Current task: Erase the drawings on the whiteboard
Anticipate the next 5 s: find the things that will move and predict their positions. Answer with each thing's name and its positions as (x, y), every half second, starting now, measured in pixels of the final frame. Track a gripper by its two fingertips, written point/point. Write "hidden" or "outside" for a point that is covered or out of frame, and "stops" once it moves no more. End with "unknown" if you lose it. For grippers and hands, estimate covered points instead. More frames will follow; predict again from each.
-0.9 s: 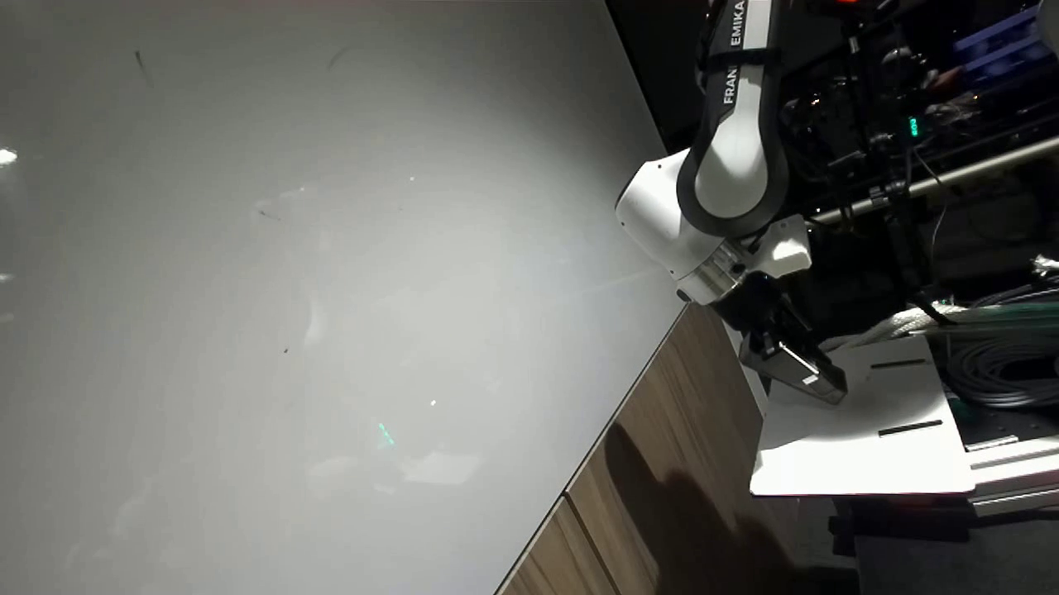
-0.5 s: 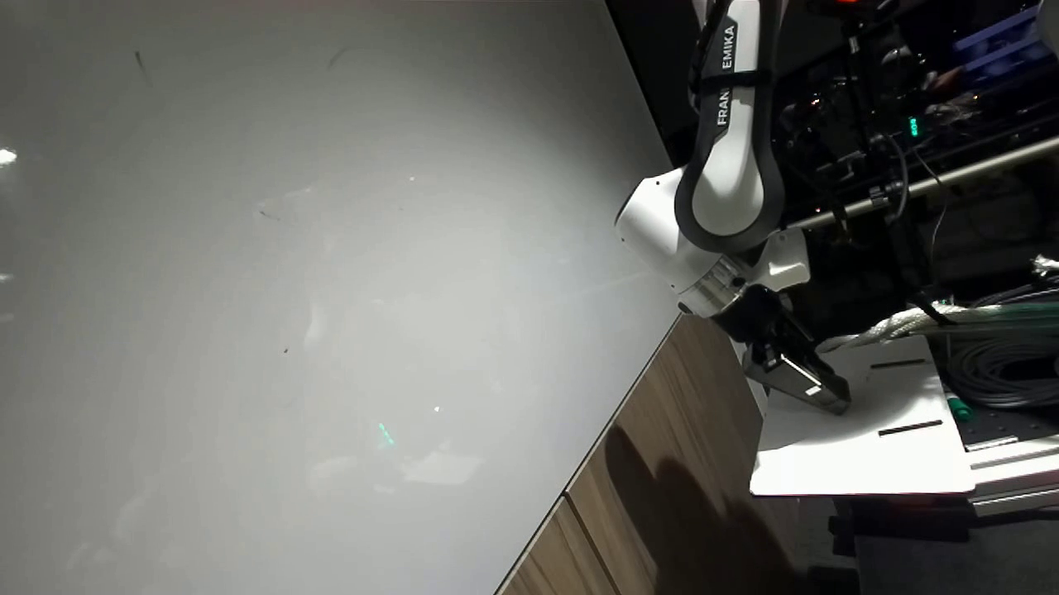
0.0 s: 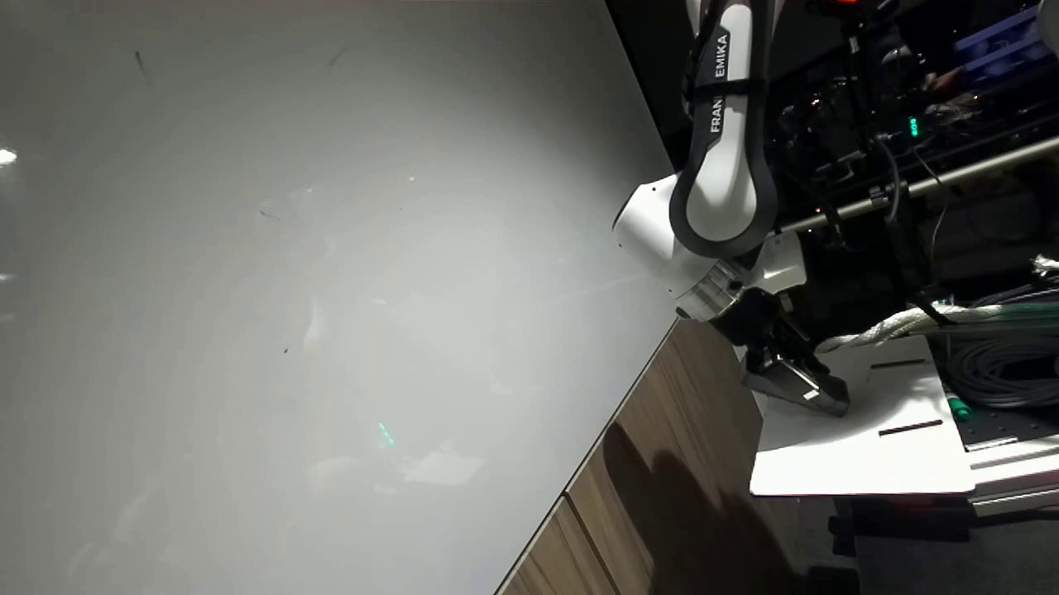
black whiteboard eraser: (796, 388) (779, 413) stops
gripper: (822, 374)/(828, 401) (821, 379)/(829, 412) (813, 383)/(823, 416) (814, 390)/(828, 421) (808, 381)/(824, 415) (809, 386)/(826, 420) (806, 386)/(829, 426) (748, 323)/(764, 361) (686, 254)/(694, 280) (676, 231)/(683, 254) (677, 231)/(684, 254)

